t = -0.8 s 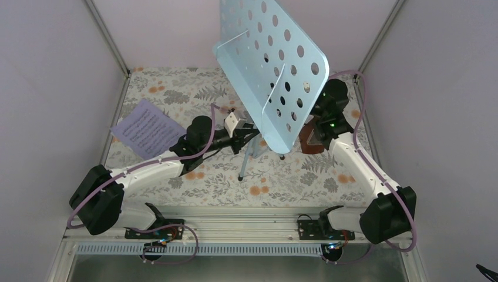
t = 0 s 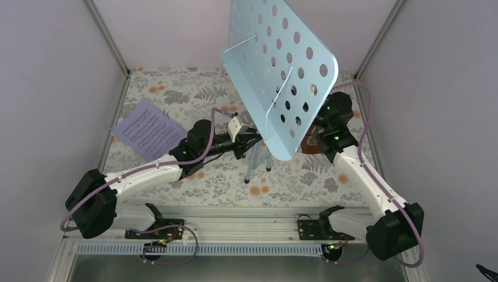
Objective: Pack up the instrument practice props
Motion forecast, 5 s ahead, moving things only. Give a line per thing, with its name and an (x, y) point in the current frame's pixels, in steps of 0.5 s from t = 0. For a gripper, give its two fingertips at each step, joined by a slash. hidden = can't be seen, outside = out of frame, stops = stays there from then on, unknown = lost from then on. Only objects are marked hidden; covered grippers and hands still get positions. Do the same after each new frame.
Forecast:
light blue perforated music stand: (277, 87) (276, 91) (276, 91) (273, 87) (255, 86) (213, 89) (190, 94) (189, 96) (192, 102) (198, 106) (204, 108)
robot's left gripper: (261, 131)/(263, 134) (249, 119)/(262, 142) (266, 120)/(276, 141) (272, 126)/(277, 137) (255, 131)/(264, 136) (225, 138)/(235, 136) (212, 139)/(221, 134) (215, 137)/(224, 130) (216, 140)/(224, 133) (219, 140)/(228, 134) (220, 137)/(236, 127)
robot's right gripper: (261, 100)/(263, 96) (261, 107)/(262, 102) (261, 108)/(262, 103) (262, 104)/(263, 100) (249, 95)/(252, 93) (256, 107)/(271, 105) (239, 154)/(255, 141) (226, 170)/(244, 156) (230, 169)/(240, 162) (232, 169)/(242, 164) (237, 170)/(247, 165)

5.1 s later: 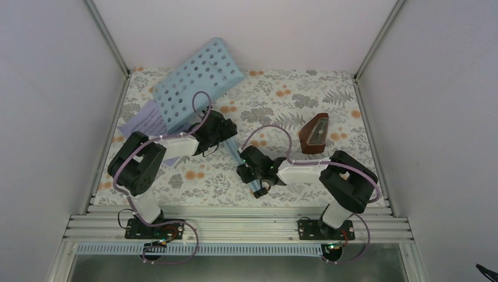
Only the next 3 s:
light blue perforated music stand: (205, 109) (216, 114) (217, 118) stops
robot's left gripper: (219, 135)/(236, 126) (216, 123)/(236, 121) (207, 115)/(228, 116) (202, 114)/(225, 116) (201, 113)/(224, 115) (183, 97)/(207, 97) (116, 110)/(142, 100)
robot's right gripper: (238, 171)/(248, 166) (237, 173)/(247, 170) (234, 175)/(244, 174) (233, 174)/(245, 172) (233, 169)/(253, 163) (262, 125)/(285, 122) (352, 108)/(374, 120)

